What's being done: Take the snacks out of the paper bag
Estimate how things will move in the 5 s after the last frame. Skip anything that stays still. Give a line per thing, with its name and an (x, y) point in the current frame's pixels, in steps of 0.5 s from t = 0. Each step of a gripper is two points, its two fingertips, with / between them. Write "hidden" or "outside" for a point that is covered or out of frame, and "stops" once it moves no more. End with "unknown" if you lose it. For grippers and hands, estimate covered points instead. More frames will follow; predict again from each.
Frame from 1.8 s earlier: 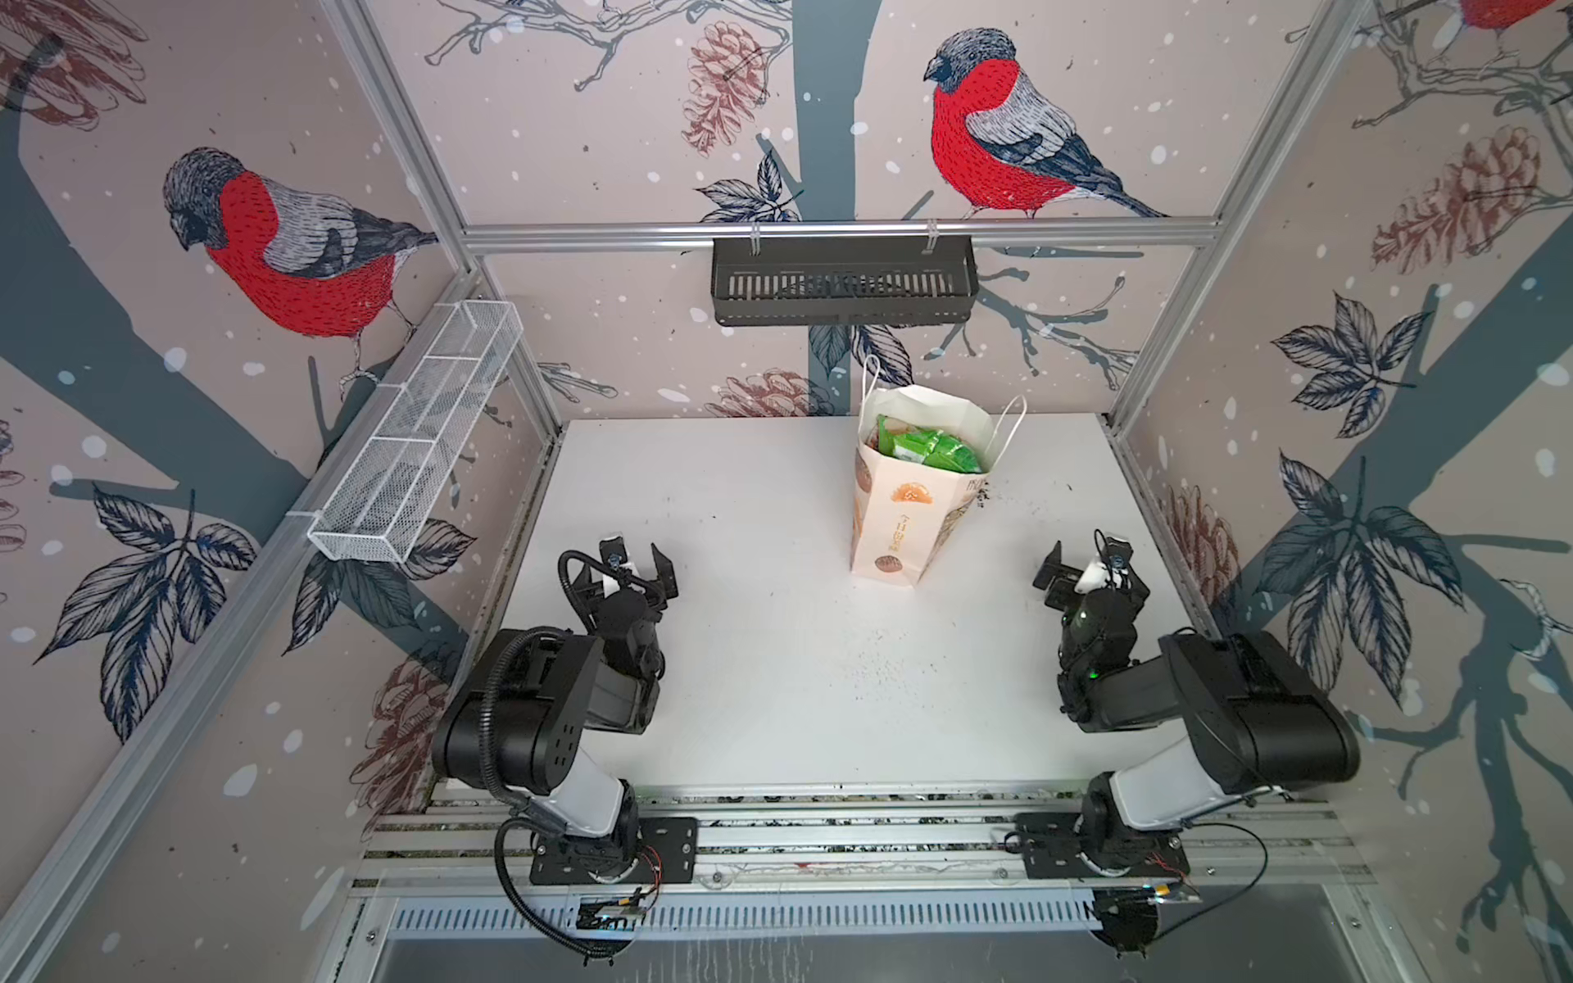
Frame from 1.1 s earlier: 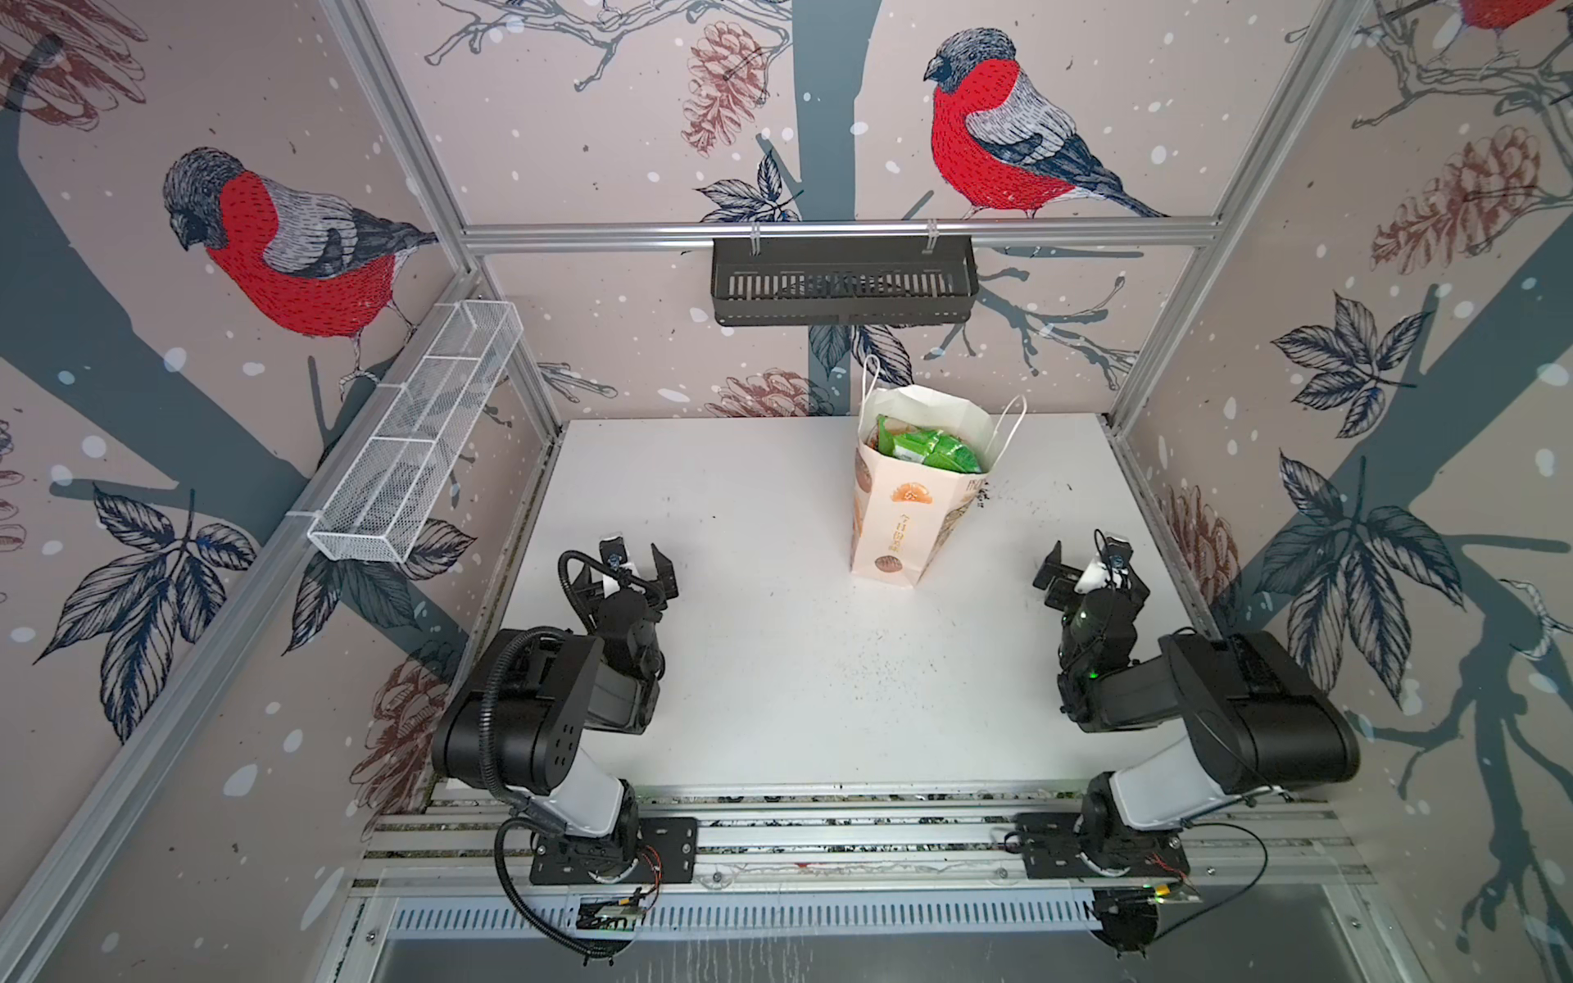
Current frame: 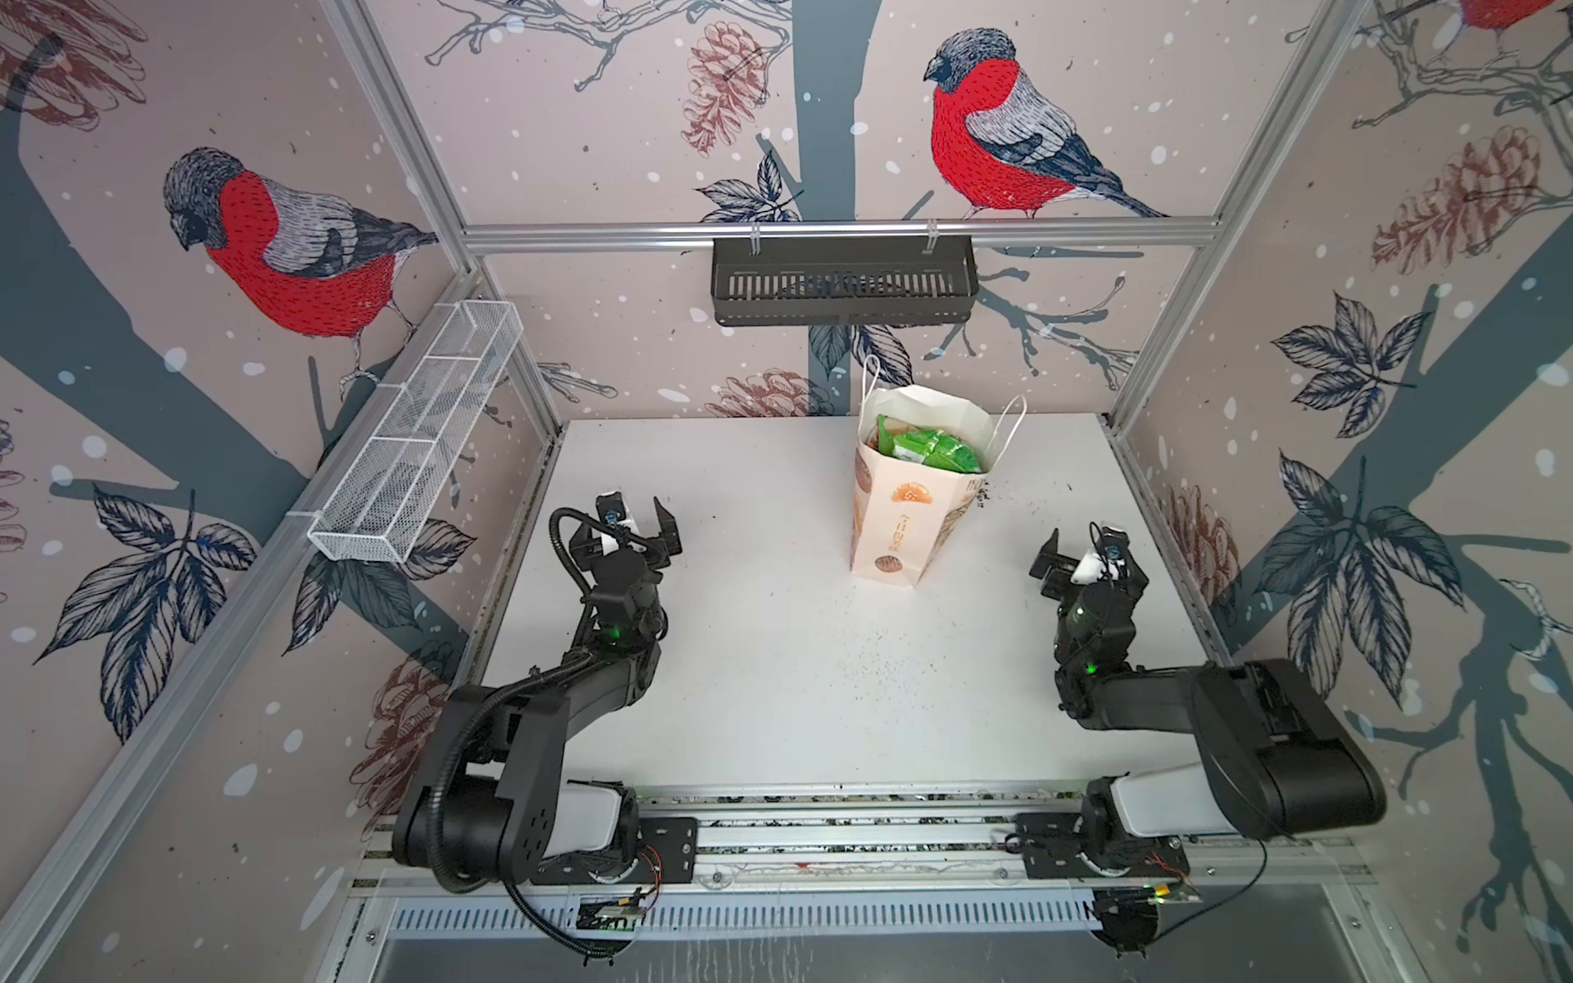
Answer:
printed paper bag: (914, 484) (914, 484) (914, 484) (914, 484) (914, 484) (914, 484) (914, 484) (912, 484) (908, 484) (887, 478) (870, 480)
green snack packet: (927, 455) (927, 455) (927, 455) (927, 455) (927, 455) (927, 455) (927, 455) (925, 455) (922, 455) (905, 451) (894, 464)
left gripper: (585, 516)/(656, 496) (644, 452)/(703, 447) (722, 437)/(766, 438) (796, 422)/(826, 427) (842, 408)/(862, 417) (860, 400)/(874, 417) (866, 407)/(874, 419) stops
right gripper: (1057, 528)/(1126, 550) (1022, 484)/(1081, 499) (1012, 501)/(1054, 508) (1004, 517)/(1031, 517) (1011, 531)/(1027, 521) (1013, 534)/(1023, 520) (1008, 529)/(1015, 511) (1004, 527)/(1009, 507) (1001, 528)/(1006, 509) (986, 527)/(987, 502) (962, 528)/(961, 501)

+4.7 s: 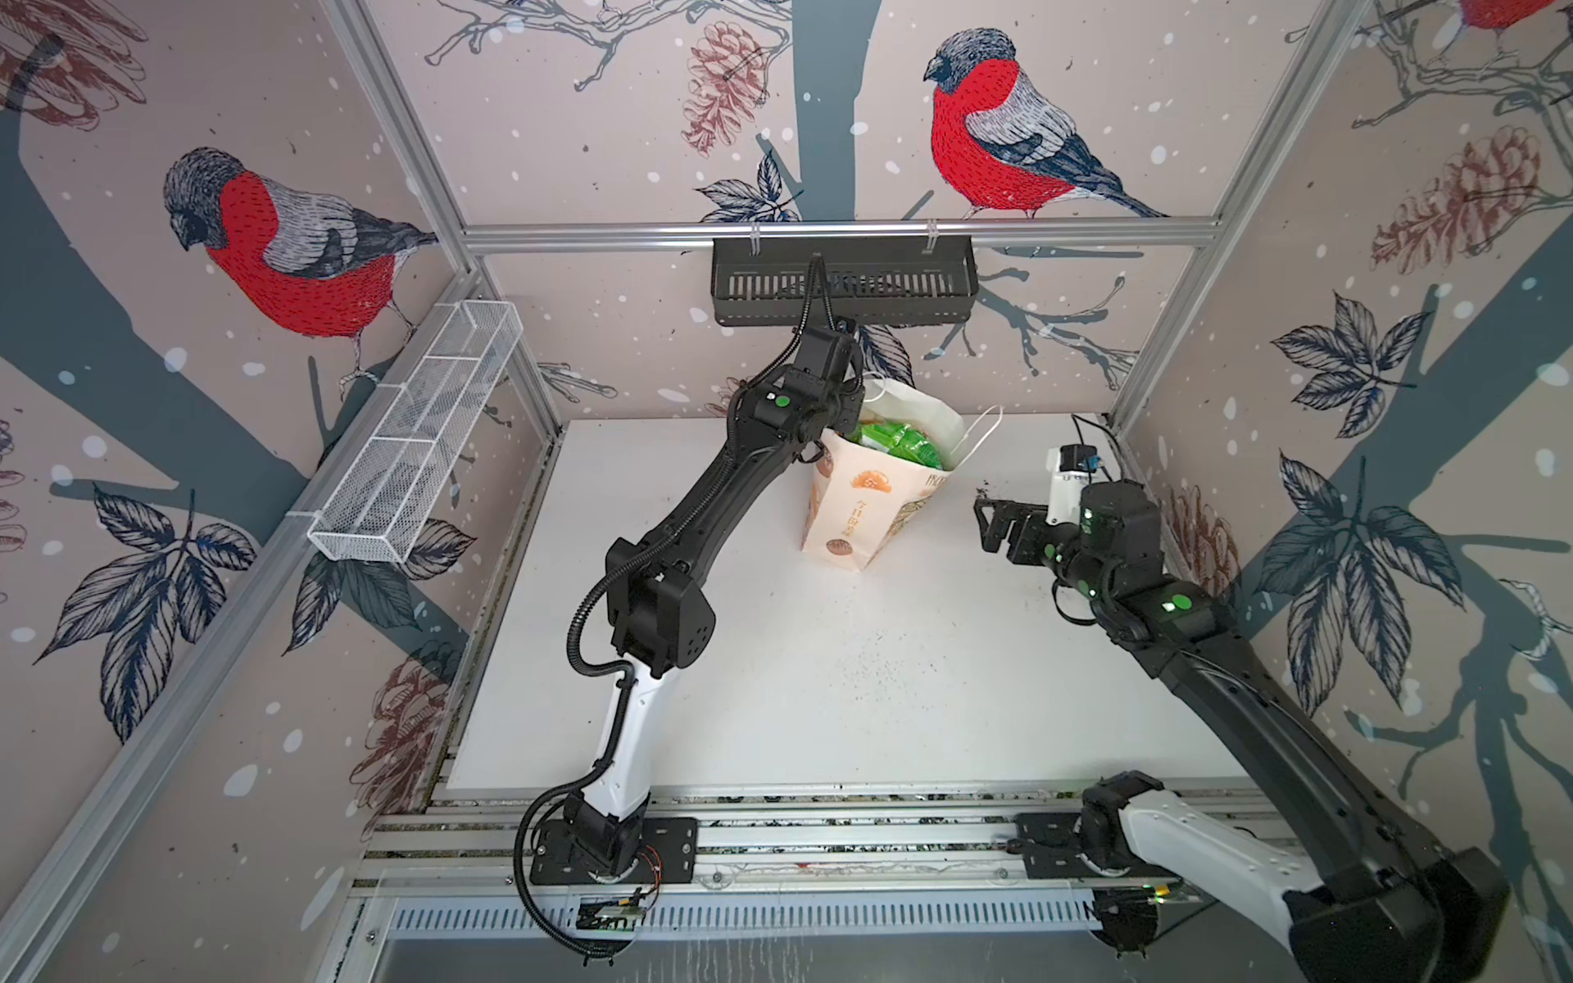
printed paper bag: (877, 474) (865, 484) (853, 493) (841, 503) (835, 513) (830, 519) (829, 520) (828, 520) (825, 518) stops
green snack packet: (897, 450) (891, 474) (886, 499) (879, 518) (876, 528) (878, 536) (879, 538) (890, 537) (917, 522) (949, 498) (982, 474)
left gripper: (853, 405)/(858, 410) (869, 420)/(874, 426) (885, 434)/(890, 441) (890, 447)/(895, 454) (883, 456)/(888, 463) (885, 460)/(890, 467) (885, 460)/(890, 467) (886, 458)/(891, 465) (882, 459)/(886, 466) (872, 461)/(877, 469) (862, 464)/(867, 471)
right gripper: (978, 526)/(978, 499) (952, 530)/(949, 502) (925, 533)/(920, 505) (900, 539)/(895, 510) (891, 542)/(884, 513) (876, 535)/(872, 510) (880, 528)/(879, 516) (893, 526)/(893, 519) (922, 516)/(922, 509) (959, 501)/(960, 493) (995, 485)/(998, 477)

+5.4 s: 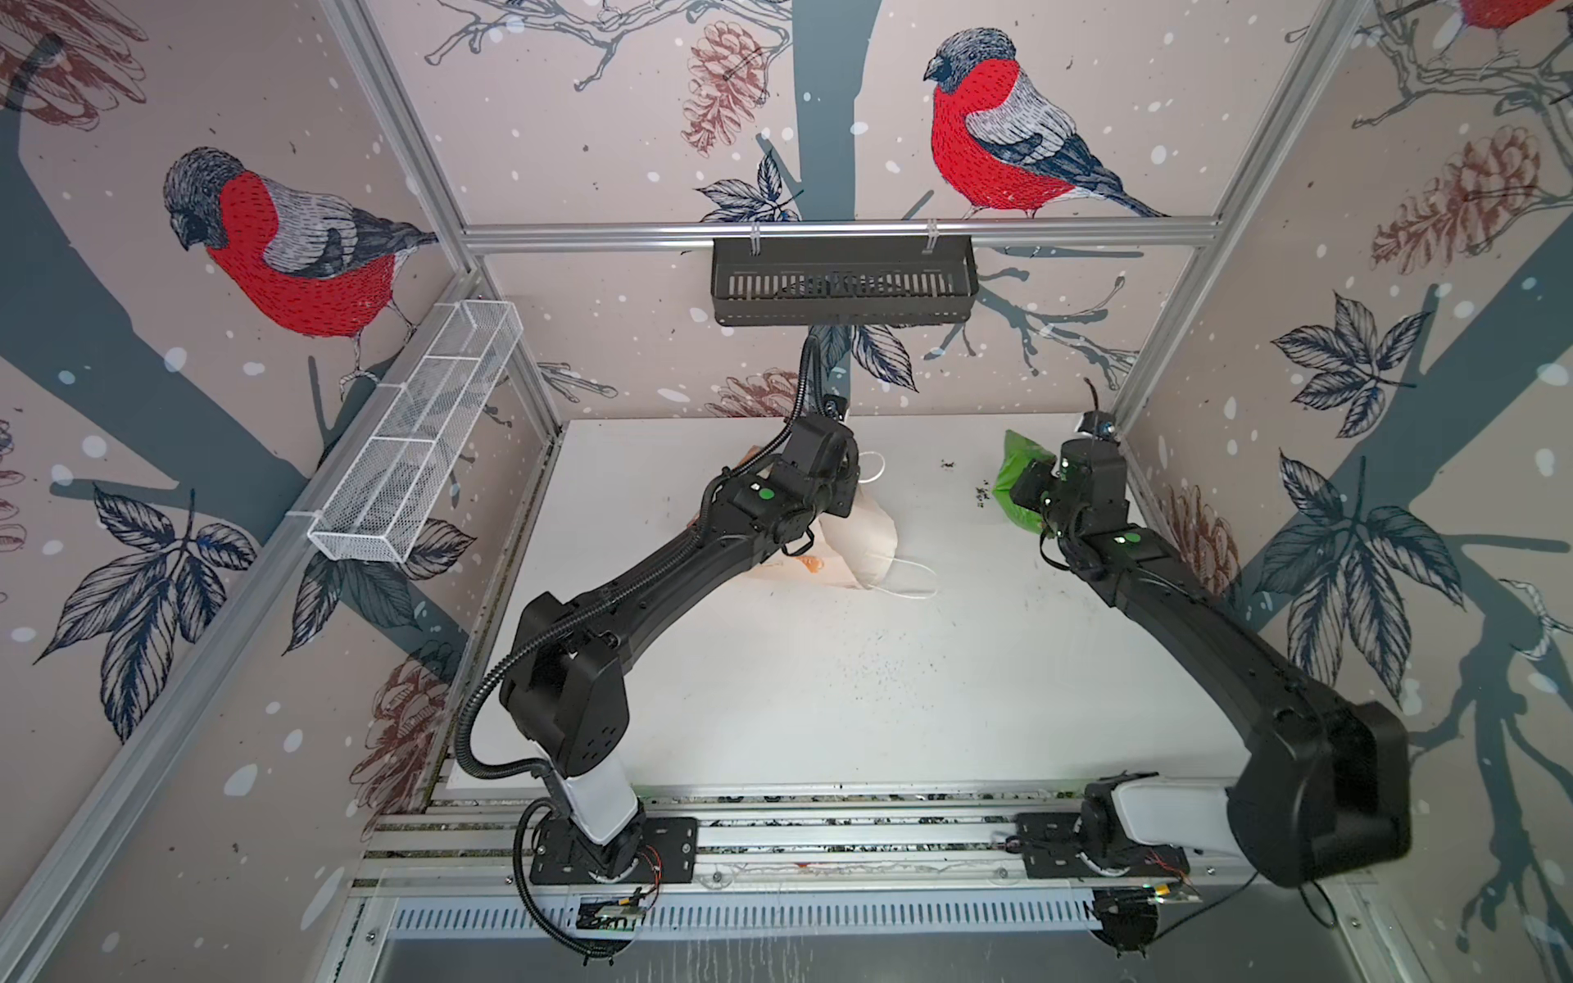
printed paper bag: (806, 526) (792, 544) (787, 550) (784, 550) (772, 546) (776, 547) (786, 552) stops
left gripper: (845, 477)/(850, 484) (813, 501)/(818, 509) (806, 506)/(811, 514) (816, 510)/(821, 518) (835, 512)/(840, 519) stops
right gripper: (1022, 482)/(1027, 474) (1012, 463)/(1023, 460) (985, 434)/(1009, 426) (939, 508)/(938, 481) (897, 582)/(879, 541) (861, 578)/(846, 539) (842, 567)/(833, 532) (829, 558)/(825, 529) (826, 552)/(824, 531) stops

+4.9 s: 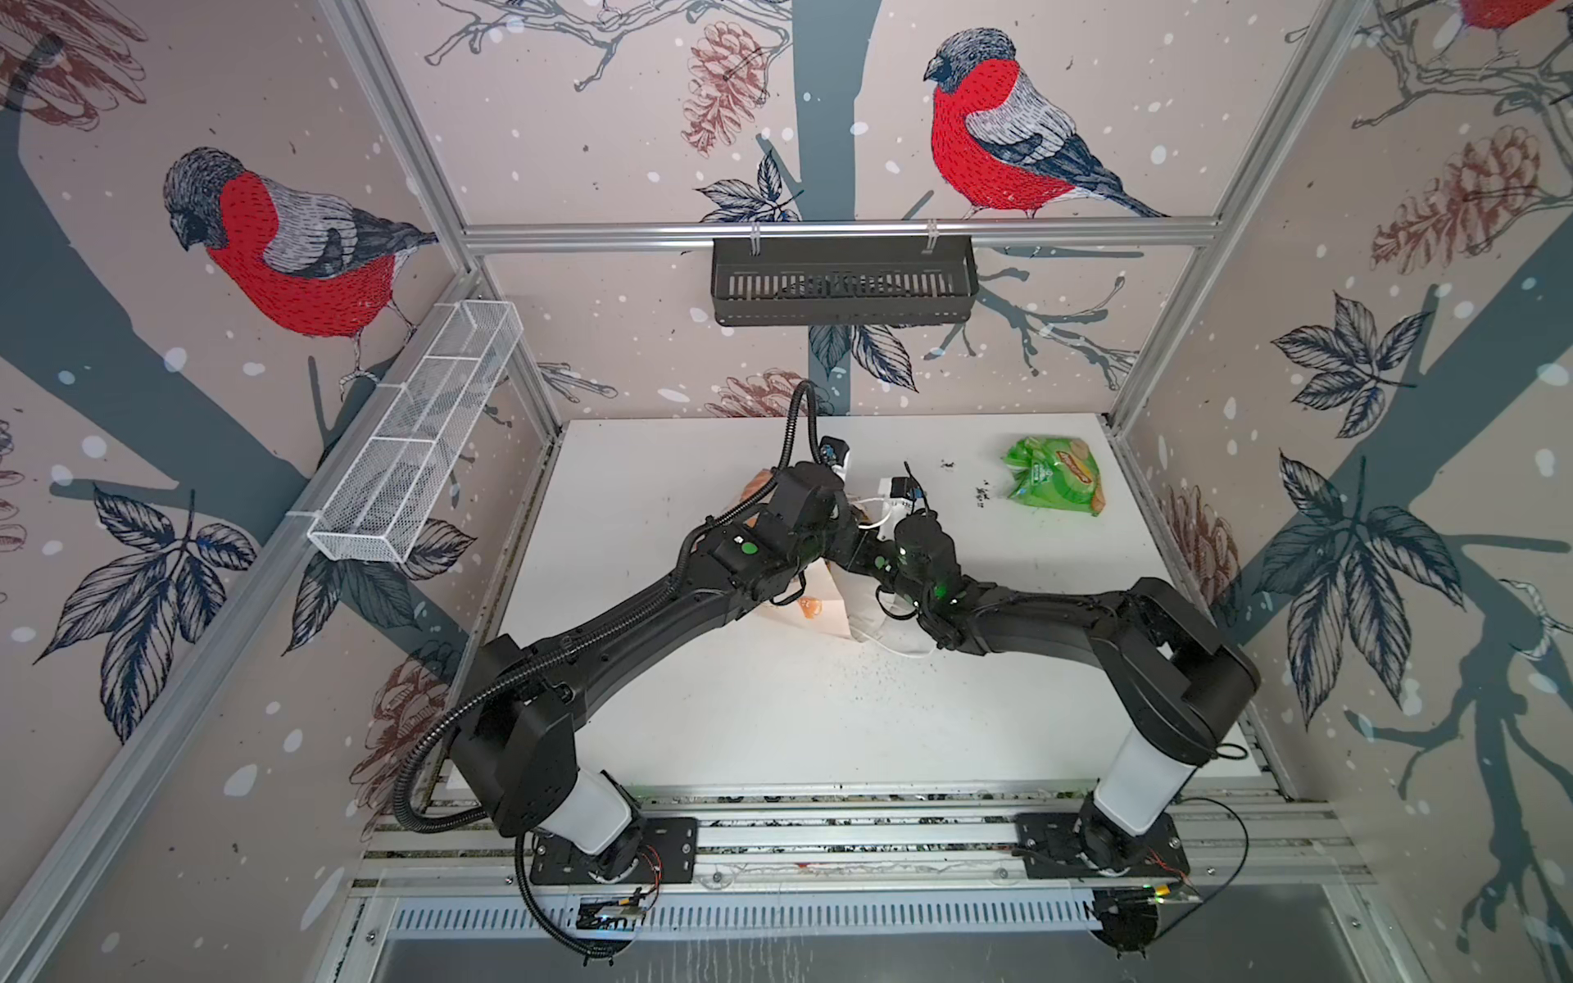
printed paper bag: (796, 558) (792, 553) (786, 549) (779, 548) (774, 548) (764, 553) (753, 559) (746, 567) stops
pink and yellow snack packet: hidden hidden (857, 534) (887, 517) (932, 507) (1013, 521) (1067, 536) (1037, 547) (988, 522) (971, 513) (960, 506)
left gripper: (843, 521)/(848, 528) (841, 518)/(846, 525) (838, 515)/(843, 522) (834, 514)/(839, 521) (833, 514)/(838, 522) (824, 523)/(829, 530) (813, 535)/(818, 543) (805, 549)/(810, 556) (802, 555)/(806, 562) stops
right gripper: (828, 546)/(828, 538) (848, 539)/(849, 532) (867, 529)/(869, 521) (892, 512)/(896, 503) (932, 500)/(937, 490) (1010, 517)/(1016, 509) (1062, 534)/(1069, 526) (1024, 542)/(1031, 535) (973, 513)/(985, 504) (954, 511)/(962, 492) (941, 513)/(943, 484)

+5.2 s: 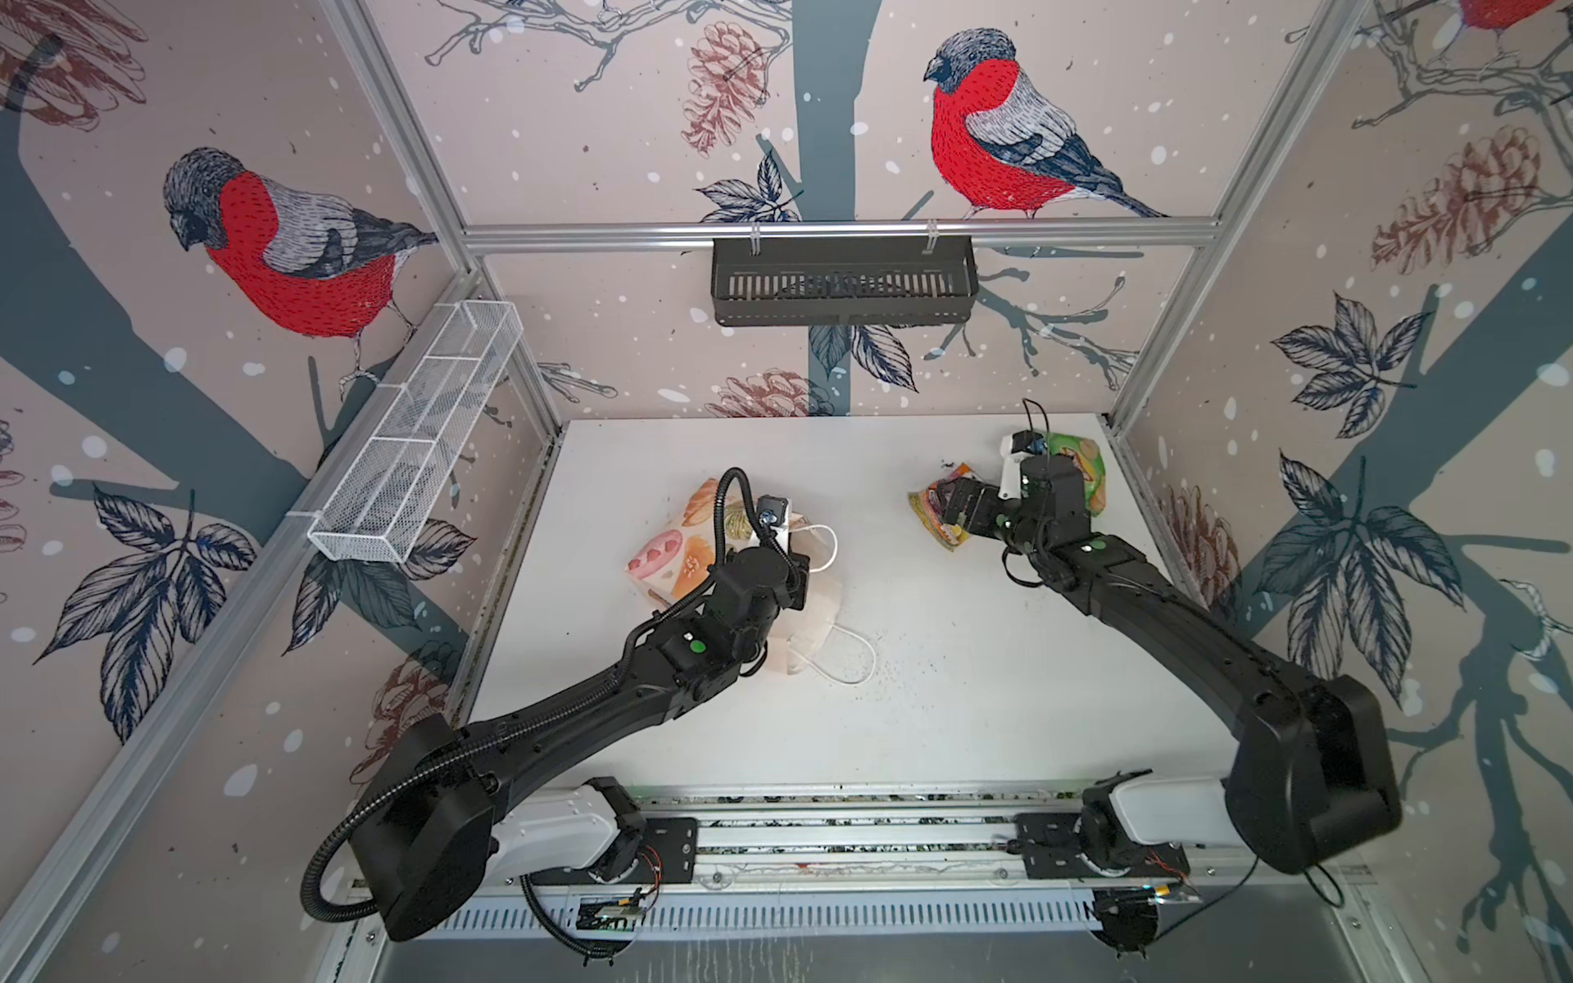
right gripper: (936, 514)/(936, 482) (966, 580)/(958, 541) (931, 624)/(909, 575) (889, 640)/(862, 596) (846, 650)/(819, 611) (817, 649)/(794, 614) (799, 647)/(781, 612) (786, 640)/(773, 608) (774, 635)/(766, 605) (768, 632)/(772, 603) (761, 628)/(774, 600)

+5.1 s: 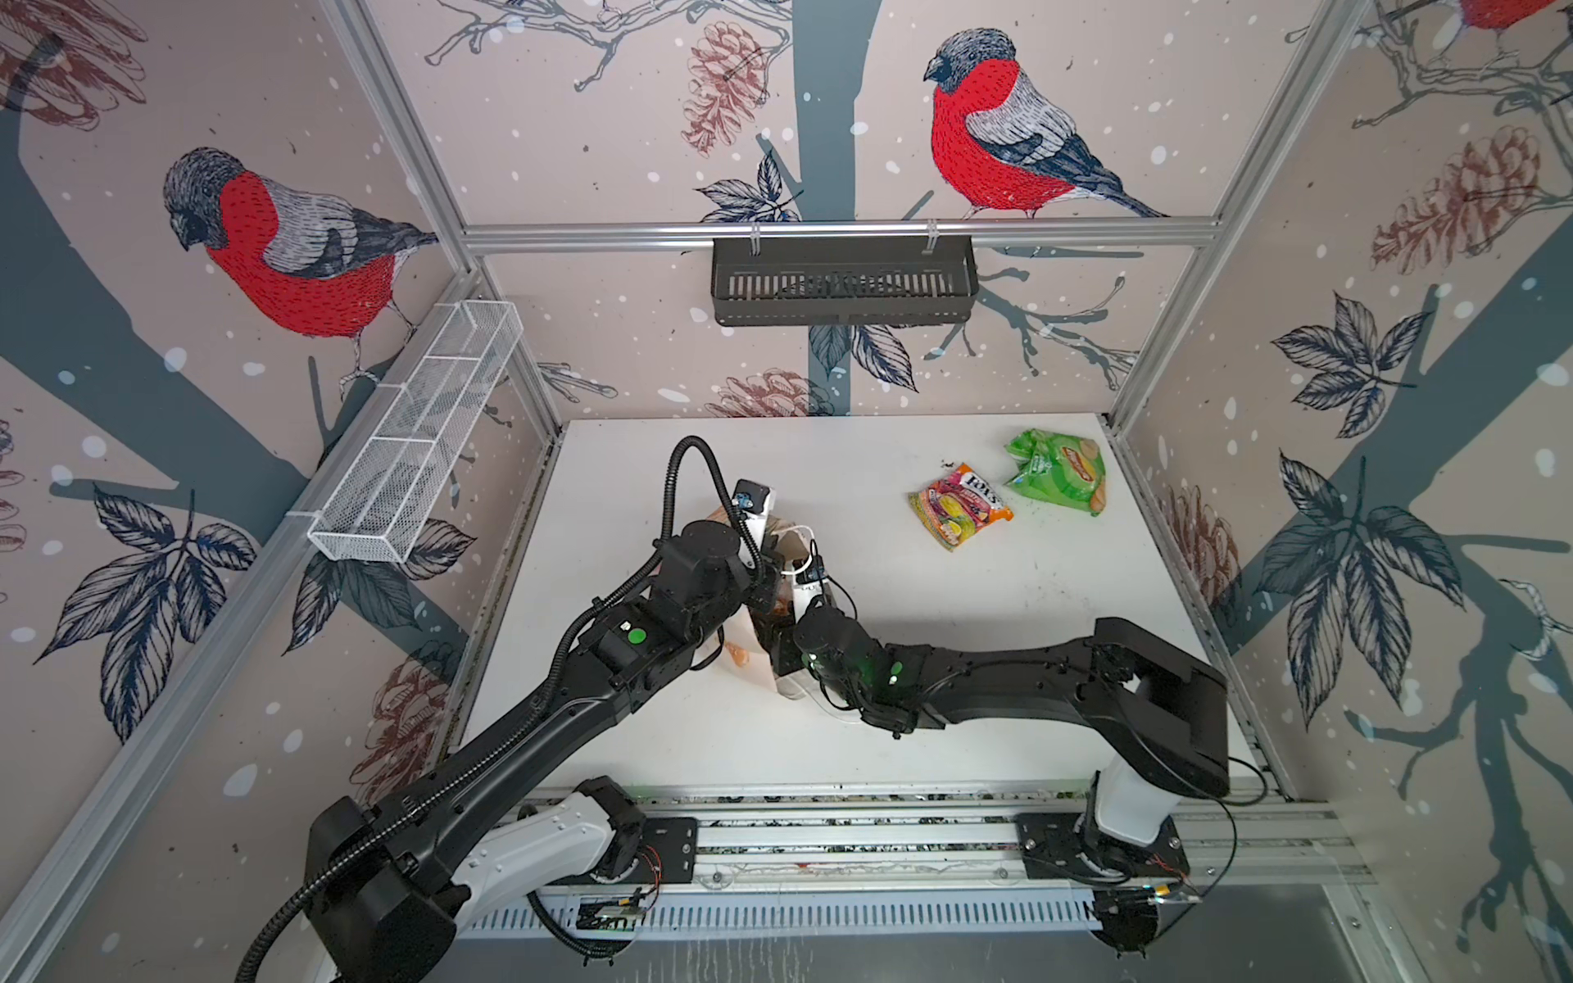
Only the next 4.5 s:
orange snack packet: (755, 607) (759, 605) (755, 602) (755, 602) (758, 607) (767, 607) (777, 603) (789, 598) (811, 588) (863, 563)
right gripper: (759, 627)/(774, 600) (747, 622)/(772, 605) (750, 602)/(767, 590) (756, 596)/(765, 590) (769, 597)/(777, 592) (786, 592)/(794, 587) (795, 586)/(802, 581) (805, 580)/(812, 575) (830, 571)/(837, 563) (882, 548)/(889, 541)

